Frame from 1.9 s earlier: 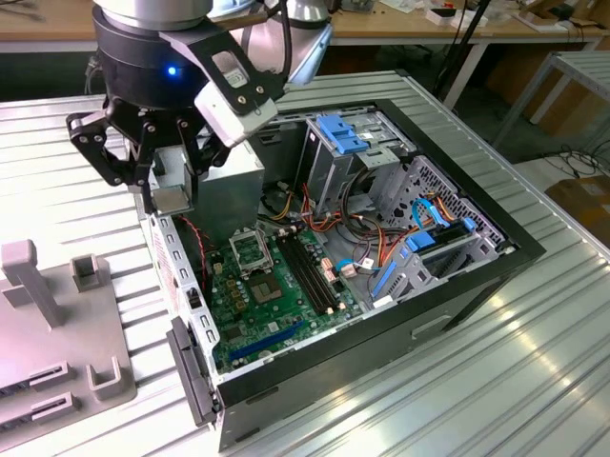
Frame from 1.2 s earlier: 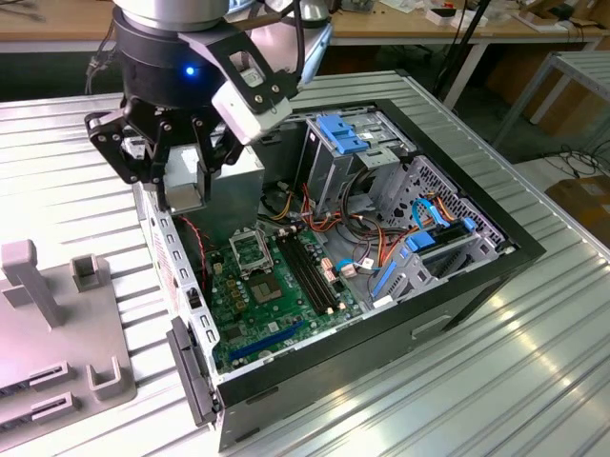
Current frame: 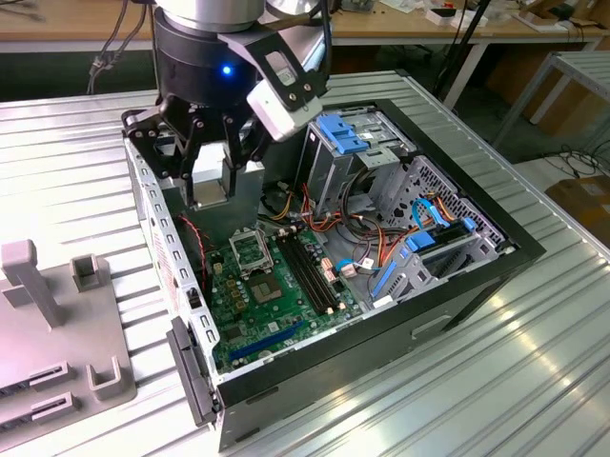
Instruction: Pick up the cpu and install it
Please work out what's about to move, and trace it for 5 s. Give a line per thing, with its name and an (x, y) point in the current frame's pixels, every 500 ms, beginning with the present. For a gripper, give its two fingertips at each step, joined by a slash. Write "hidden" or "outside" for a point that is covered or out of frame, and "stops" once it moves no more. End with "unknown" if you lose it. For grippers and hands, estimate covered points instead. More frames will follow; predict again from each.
silver square CPU: (209, 193) (213, 192) (213, 192) (213, 192) (218, 192) (223, 191) (230, 189) (239, 187) (248, 185) (255, 184) (261, 184)
gripper: (226, 192)/(190, 199) (230, 191)/(195, 199) (230, 191)/(195, 199) (230, 191)/(195, 199) (233, 190)/(199, 198) (239, 189)/(204, 196) (246, 188)/(212, 195) (254, 186)/(221, 193) (262, 185)/(230, 191) (268, 184)/(236, 190) (275, 182)/(243, 188)

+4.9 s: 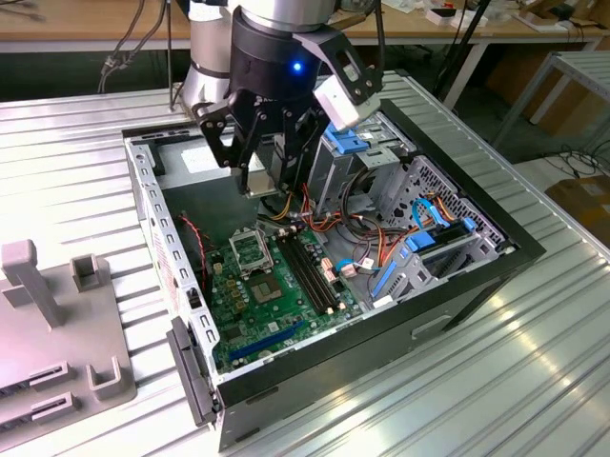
silver square CPU: (260, 184) (263, 183) (264, 184) (265, 185) (266, 187) (267, 189) (268, 191) (269, 193) (270, 195) stops
gripper: (273, 183)/(241, 189) (277, 182)/(246, 188) (278, 182)/(246, 188) (278, 182)/(246, 188) (279, 184)/(247, 191) (280, 187)/(248, 194) (280, 188)/(249, 194) (281, 189)/(249, 195) (283, 193)/(251, 200) (285, 197)/(253, 204) (286, 198)/(254, 205)

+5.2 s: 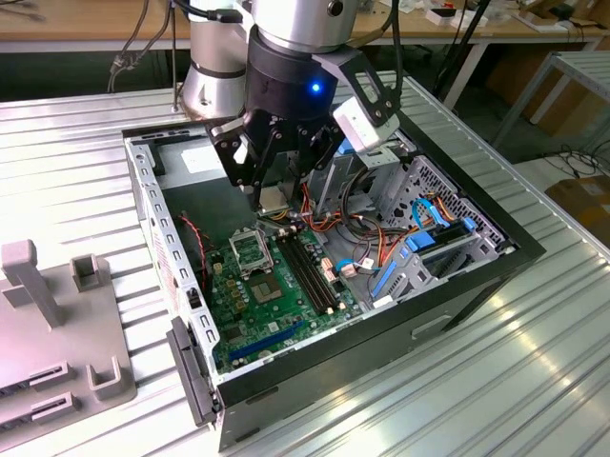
silver square CPU: (273, 199) (273, 200) (274, 201) (274, 205) (274, 208) (275, 214) (275, 220) (275, 222) stops
gripper: (286, 198)/(254, 205) (286, 199)/(254, 206) (287, 199)/(255, 206) (287, 201)/(256, 208) (287, 206)/(256, 213) (287, 212)/(256, 219) (288, 219)/(257, 227) (288, 221)/(257, 228) (288, 222)/(257, 230) stops

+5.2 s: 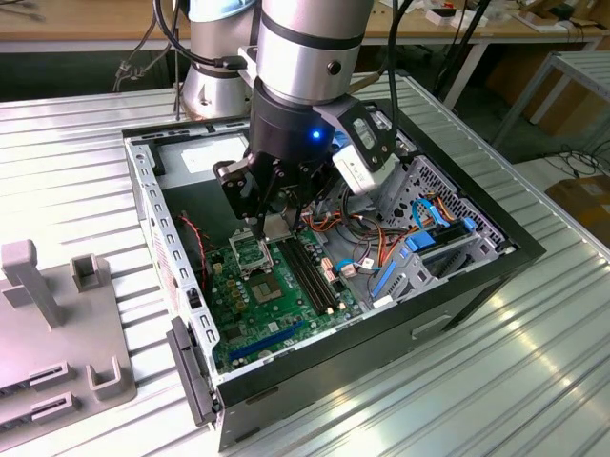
silver square CPU: (276, 228) (276, 228) (276, 228) (277, 232) (278, 237) (279, 242) (279, 246) (279, 247) (279, 248) stops
gripper: (288, 226)/(258, 233) (288, 226)/(258, 233) (288, 226)/(258, 234) (288, 230)/(259, 238) (289, 234)/(261, 243) (290, 239)/(262, 248) (290, 243)/(263, 252) (289, 245)/(262, 254) stops

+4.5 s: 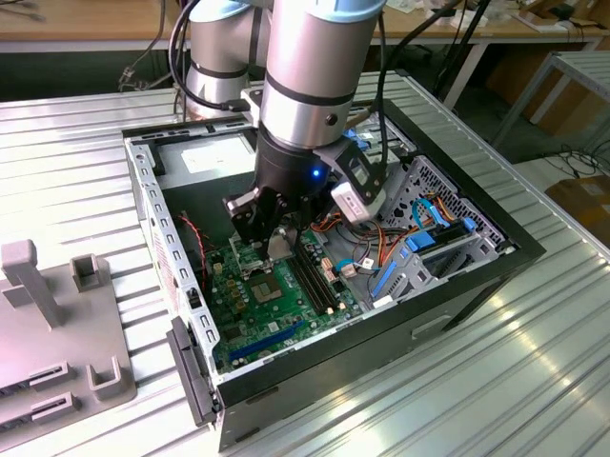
silver square CPU: (279, 248) (278, 252) (277, 256) (275, 262) (273, 267) (271, 272) (270, 274) (269, 276) (269, 279) (269, 282) (269, 284)
gripper: (289, 245)/(262, 254) (288, 249)/(262, 258) (287, 254)/(261, 263) (285, 258)/(259, 267) (283, 263)/(258, 271) (281, 269)/(256, 278) (279, 272)/(255, 281) (279, 272)/(254, 281) (278, 275)/(254, 283) (279, 278)/(254, 287) (278, 281)/(254, 289)

